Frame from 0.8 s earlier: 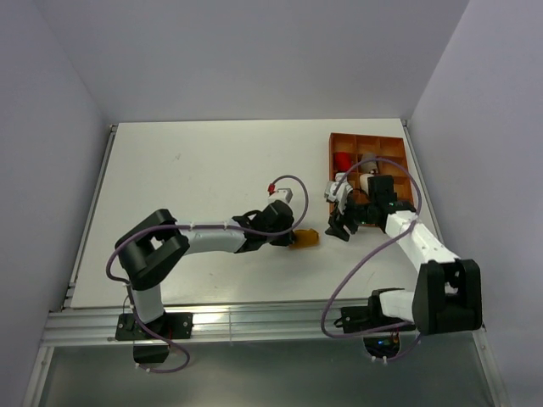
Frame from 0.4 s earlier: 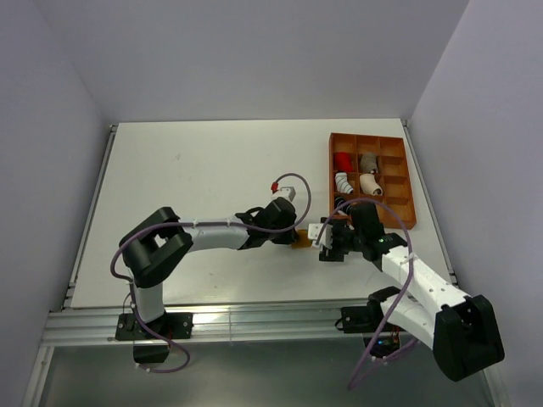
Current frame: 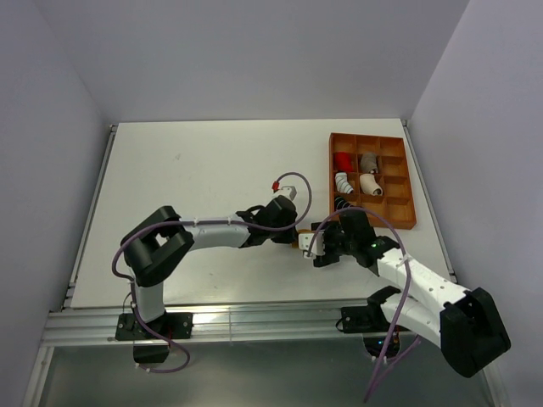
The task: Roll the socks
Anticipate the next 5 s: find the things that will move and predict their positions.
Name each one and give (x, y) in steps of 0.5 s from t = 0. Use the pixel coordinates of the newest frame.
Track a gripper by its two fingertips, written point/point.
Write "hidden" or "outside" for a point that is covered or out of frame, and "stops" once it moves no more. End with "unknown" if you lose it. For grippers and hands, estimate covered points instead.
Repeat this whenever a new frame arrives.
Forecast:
mustard yellow rolled sock: (304, 238) (304, 238) hidden hidden (302, 241) (306, 239) (311, 230) (338, 205) (382, 190) (381, 193) (371, 202)
robot's left gripper: (297, 238)/(297, 238) (299, 238)/(299, 238) (300, 238)/(300, 238) (297, 238)/(298, 238) (288, 237)/(290, 236) (268, 209)/(269, 208) (261, 209)/(262, 209) (257, 210)/(258, 209) stops
robot's right gripper: (316, 251)/(314, 229) (314, 252)/(311, 232) (313, 245)/(310, 228) (312, 244)/(310, 235) (309, 244)/(307, 237) (312, 246)/(312, 240) (314, 235)/(315, 230) (343, 199)/(347, 195) (384, 200)/(391, 196) (379, 206)/(385, 202) (368, 214)/(374, 211)

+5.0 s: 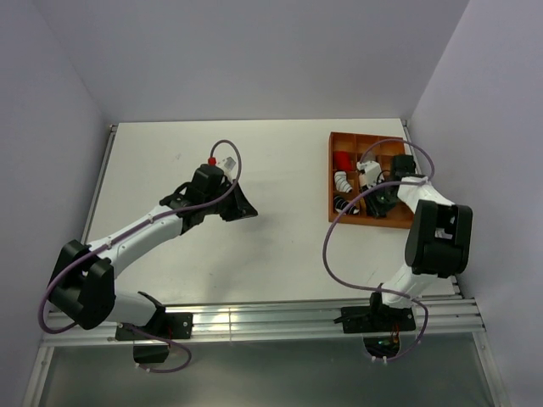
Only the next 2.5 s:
robot's right gripper: (368, 214)/(374, 211) (367, 214)/(372, 212) (367, 215)/(375, 212) (369, 213)/(380, 210) (371, 208)/(385, 204) (370, 186)/(391, 176)

